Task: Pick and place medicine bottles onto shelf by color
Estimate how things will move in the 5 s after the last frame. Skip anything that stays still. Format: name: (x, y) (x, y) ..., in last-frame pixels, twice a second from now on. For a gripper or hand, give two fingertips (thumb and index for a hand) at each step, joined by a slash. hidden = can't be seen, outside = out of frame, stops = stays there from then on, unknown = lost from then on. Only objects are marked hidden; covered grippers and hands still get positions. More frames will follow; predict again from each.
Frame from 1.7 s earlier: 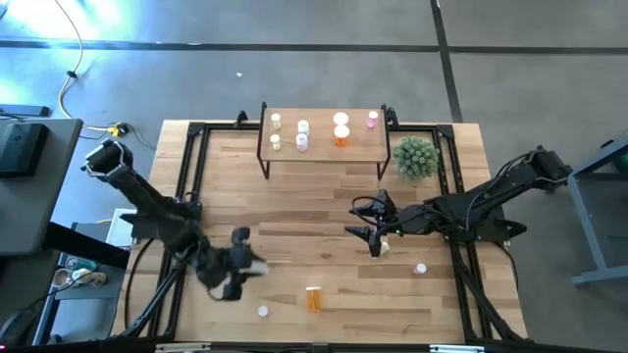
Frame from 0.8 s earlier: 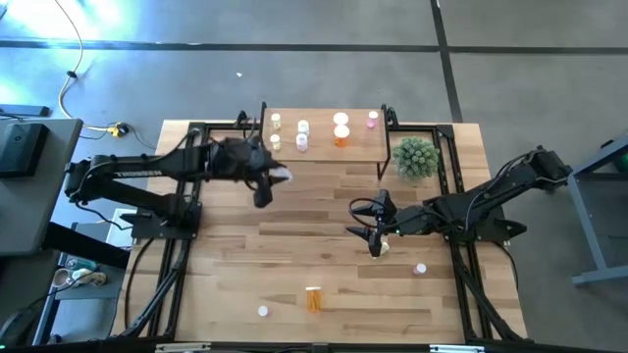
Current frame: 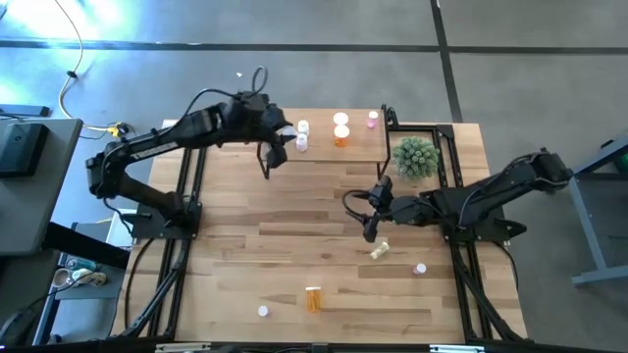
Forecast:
robot's left gripper: (292, 127)/(294, 136) (302, 147)/(304, 155) (304, 148)/(307, 156) (303, 142)/(306, 150) (301, 138)/(304, 145) (302, 140)/(306, 148) (302, 140)/(306, 148) (301, 138)/(306, 148) (296, 130)/(301, 141) (278, 133)/(283, 144) (278, 147)/(283, 157)
robot's right gripper: (346, 211)/(352, 196) (347, 208)/(353, 193) (347, 209)/(354, 194) (347, 208)/(354, 194) (347, 208)/(354, 194) (347, 208)/(354, 194) (347, 209)/(354, 194) (347, 209)/(354, 194) (345, 208)/(351, 193) (338, 183)/(346, 168) (347, 128)/(358, 114)

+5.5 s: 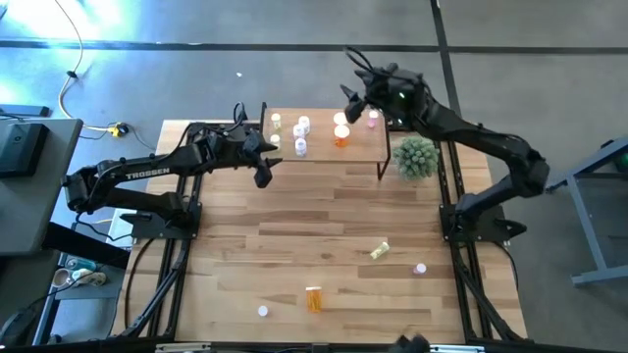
human hand: outside (366, 349)/(368, 331) (352, 348)/(354, 331) (350, 348)/(351, 330) (347, 349)/(348, 331) (342, 350)/(343, 336) (337, 351)/(339, 341) outside outside outside outside
robot's left gripper: (277, 149)/(282, 159) (276, 153)/(281, 162) (277, 152)/(282, 161) (277, 152)/(282, 161) (277, 152)/(282, 161) (277, 152)/(282, 161) (277, 146)/(283, 155) (268, 142)/(273, 152) (253, 137)/(261, 146) stops
robot's right gripper: (341, 86)/(354, 73) (317, 104)/(325, 90) (311, 121)/(318, 107) (306, 125)/(312, 111) (307, 122)/(313, 108) (303, 121)/(308, 107) (294, 107)/(302, 92) (292, 113)/(298, 97) (283, 114)/(290, 98) (284, 130)/(290, 115) (289, 129)/(295, 114)

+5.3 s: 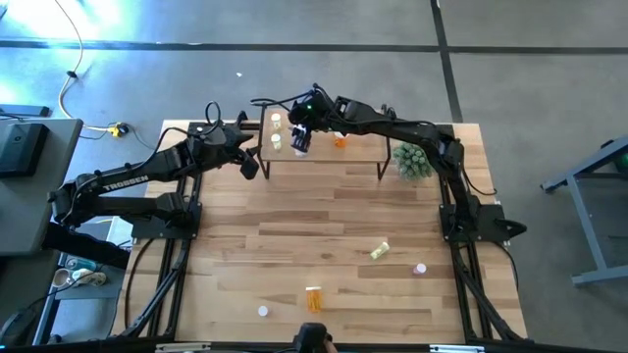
human hand: (326, 351)/(327, 340) (331, 351)/(333, 343) (333, 351)/(335, 346) (353, 351)/(355, 344) (354, 351)/(356, 348) outside outside outside outside outside outside
robot's left gripper: (253, 137)/(261, 146) (253, 137)/(261, 146) (253, 137)/(261, 146) (253, 137)/(261, 146) (253, 137)/(261, 146) (253, 137)/(261, 146) (253, 137)/(261, 146) (253, 137)/(261, 146) (254, 138)/(262, 147) (258, 144)/(265, 153) (263, 161)/(269, 171)
robot's right gripper: (291, 128)/(297, 113) (295, 129)/(301, 114) (294, 126)/(301, 110) (309, 121)/(317, 105) (313, 129)/(320, 114) (310, 129)/(317, 115) (311, 132)/(318, 117) (313, 131)/(320, 115) (316, 114)/(323, 97) (358, 112)/(369, 95) (364, 142)/(373, 125)

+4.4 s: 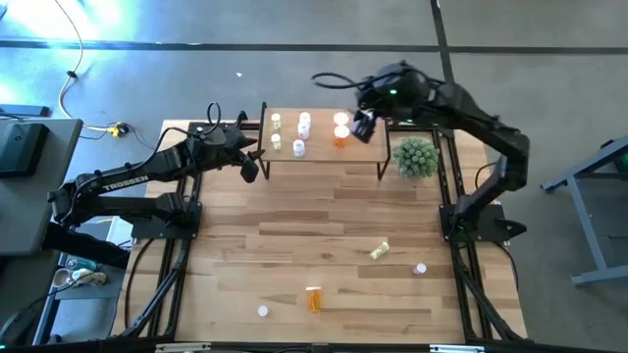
robot's left gripper: (257, 142)/(264, 151) (262, 158)/(267, 167) (268, 173)/(273, 183) (274, 184)/(277, 195) (276, 200)/(277, 212) (274, 216)/(274, 229) (278, 225)/(278, 238) (275, 234)/(275, 247) (275, 230)/(275, 243) stops
robot's right gripper: (347, 110)/(357, 93) (367, 133)/(376, 116) (359, 170)/(367, 154) (339, 193)/(346, 177) (340, 223)/(345, 206) (340, 243)/(345, 226) (345, 249)/(352, 233) (344, 264)/(349, 248) (343, 269)/(347, 252) (332, 269)/(340, 254) (320, 296)/(333, 285)

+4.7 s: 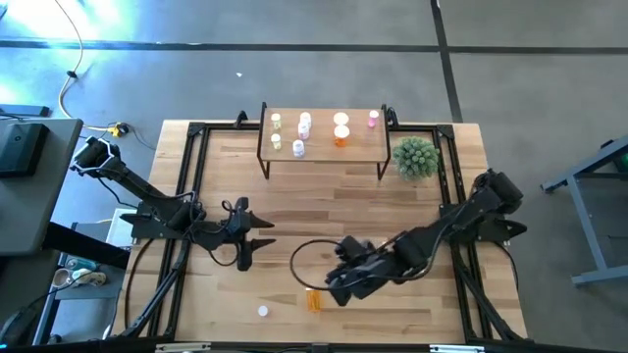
orange pill bottle with white cap: (313, 299) hidden hidden hidden hidden (312, 295) hidden (295, 273) (291, 266) (300, 242) (320, 206)
robot's left gripper: (274, 227)/(276, 240) (274, 227)/(276, 240) (274, 227)/(276, 240) (274, 227)/(276, 240) (273, 227)/(275, 240) (273, 227)/(274, 240) (273, 235)/(273, 249) (273, 250)/(270, 264) stops
robot's right gripper: (326, 281)/(337, 268) (316, 298)/(329, 289) (311, 305)/(324, 298) (307, 299)/(321, 293) (311, 302)/(322, 297) (309, 293)/(318, 287) (302, 278)/(310, 270) (287, 277)/(294, 265) (282, 270)/(289, 258) (289, 242)/(297, 230) (321, 199)/(332, 191)

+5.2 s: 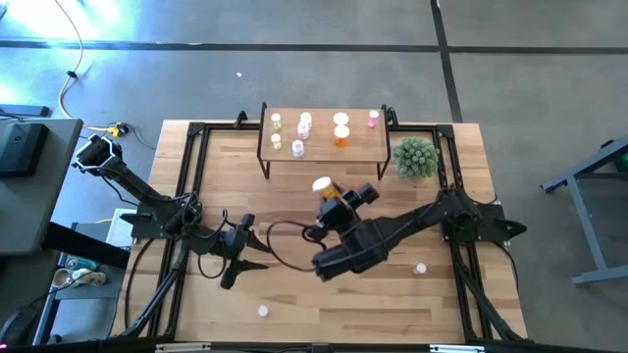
orange pill bottle with white cap: (328, 192) (353, 179) (372, 170) (368, 180) (358, 173) (346, 161) (346, 156) (345, 152) stops
robot's left gripper: (272, 253)/(269, 267) (271, 253)/(267, 267) (275, 242)/(272, 256) (281, 217)/(281, 230) (282, 186)/(285, 199) (281, 170)/(285, 182) (281, 168)/(286, 180) (281, 160)/(286, 172) stops
robot's right gripper: (323, 191)/(333, 183) (338, 177)/(347, 169) (368, 168)/(379, 163) (360, 179)/(369, 175) (340, 176)/(348, 169) (337, 161)/(344, 154) (333, 154)/(340, 146) stops

